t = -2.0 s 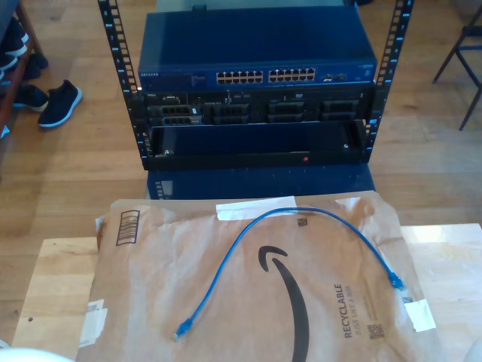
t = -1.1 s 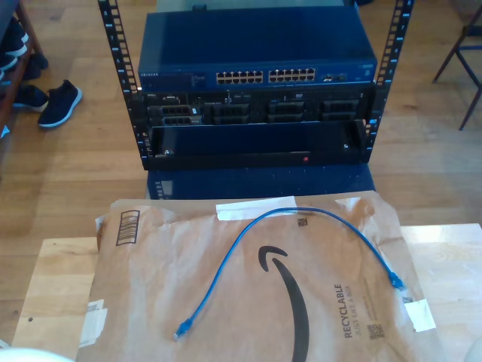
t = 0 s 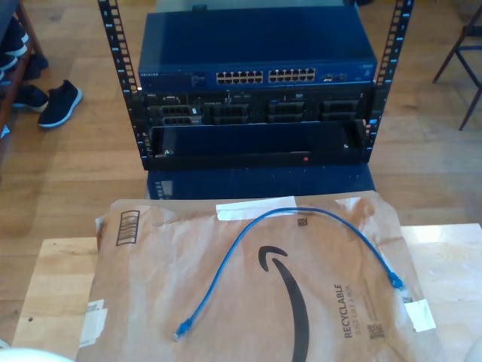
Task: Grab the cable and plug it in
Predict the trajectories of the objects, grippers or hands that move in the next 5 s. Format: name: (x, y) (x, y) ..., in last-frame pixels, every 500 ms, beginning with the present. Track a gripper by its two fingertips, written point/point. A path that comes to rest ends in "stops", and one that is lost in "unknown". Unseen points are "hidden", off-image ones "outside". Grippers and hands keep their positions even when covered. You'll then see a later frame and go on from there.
blue ethernet cable: (273, 213) (273, 213) (273, 213) (273, 213) (273, 213) (273, 213) (273, 213) (273, 213) (276, 216) (298, 228) (385, 267)
robot's left gripper: outside outside outside outside outside outside/(25, 339) outside/(71, 317) (97, 360)/(109, 315) outside/(110, 320) outside/(110, 320) (154, 262)/(157, 223)
robot's right gripper: outside outside outside outside outside (431, 255)/(469, 302) (230, 271)/(260, 313) (202, 289)/(237, 319) (198, 289)/(231, 317) (214, 298)/(218, 301) (297, 249)/(298, 253)

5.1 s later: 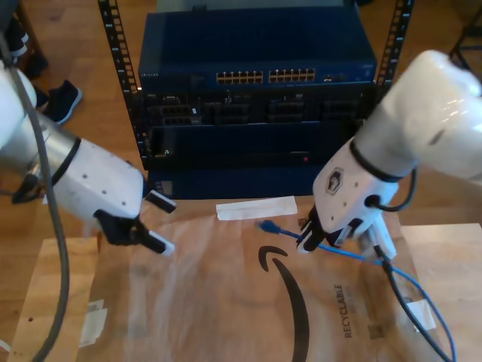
blue ethernet cable: (403, 275) (389, 265) (380, 259) (380, 260) (380, 260) (380, 261) (380, 262) (380, 262) (373, 265) (364, 255) (351, 253)
robot's left gripper: (168, 248)/(170, 211) (215, 195)/(224, 155) (215, 194)/(223, 163) (219, 194)/(226, 170) (217, 186)/(221, 170) (218, 185)/(222, 172) (220, 184)/(222, 174) (221, 182)/(222, 178) (205, 179)/(206, 177) (178, 143)/(181, 142) (172, 146)/(177, 145)
robot's right gripper: (308, 245)/(309, 249) (275, 215)/(275, 219) (269, 202)/(270, 206) (267, 205)/(268, 209) (267, 206)/(268, 210) (266, 206)/(267, 210) (266, 207)/(266, 211) (266, 206)/(266, 212) (294, 111)/(292, 170) (251, 81)/(254, 157) (210, 111)/(219, 184)

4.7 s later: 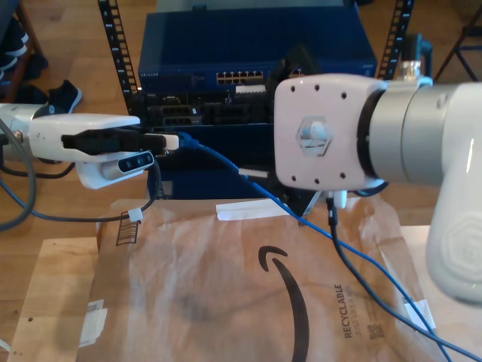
blue ethernet cable: (358, 253) (347, 254) (325, 260) (313, 264) (319, 261) (324, 256) stops
robot's left gripper: (175, 143)/(179, 143) (170, 147)/(175, 146) (174, 148)/(179, 147) (175, 148)/(180, 148) (183, 152)/(188, 151) (176, 147)/(182, 146) (170, 134)/(176, 134) (173, 137)/(179, 136) (175, 140)/(180, 140) (175, 144)/(180, 143) (177, 145)/(183, 144)
robot's right gripper: (248, 94)/(251, 166) (203, 124)/(215, 195) (202, 128)/(211, 187) (201, 138)/(207, 180) (200, 123)/(204, 165) (200, 123)/(204, 165) (199, 123)/(204, 165) (199, 126)/(203, 164) (198, 127)/(202, 163) (198, 129)/(202, 161) (198, 133)/(201, 159)

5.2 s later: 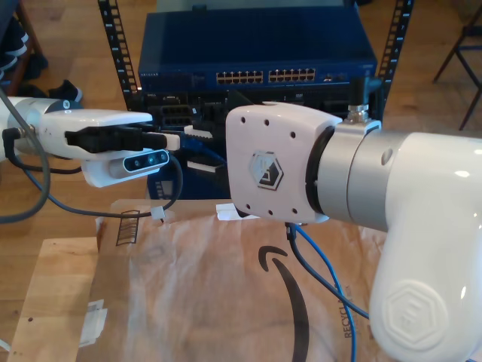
blue ethernet cable: (321, 254) (365, 235) (381, 244) (425, 253) (468, 250) (468, 240) (459, 236) (439, 232) (409, 230) (390, 228) (380, 221)
robot's left gripper: (177, 143)/(182, 143) (165, 145)/(188, 142) (127, 159)/(149, 150) outside/(18, 266) outside outside outside outside stops
robot's right gripper: (197, 135)/(200, 159) (201, 132)/(202, 142) (236, 114)/(236, 122) (318, 132)/(317, 139) (382, 131)/(381, 137) (394, 131)/(393, 137) (392, 135)/(392, 141) (367, 131)/(366, 136) (296, 107)/(297, 113) (268, 111)/(270, 116) (267, 114)/(269, 119)

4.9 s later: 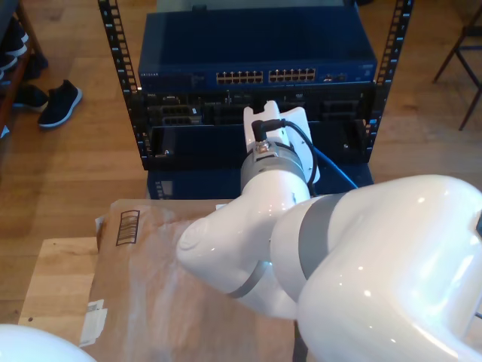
blue ethernet cable: (380, 222) (377, 215) (369, 211) (374, 209) (379, 208) (383, 204) (384, 201) (380, 196) stops
robot's right gripper: (264, 111)/(266, 117) (254, 92)/(256, 98) (260, 86)/(261, 92) (291, 74)/(291, 80) (321, 88)/(321, 93) (323, 85)/(322, 90) (324, 87)/(323, 92) (315, 83)/(315, 87) (316, 81)/(316, 85) stops

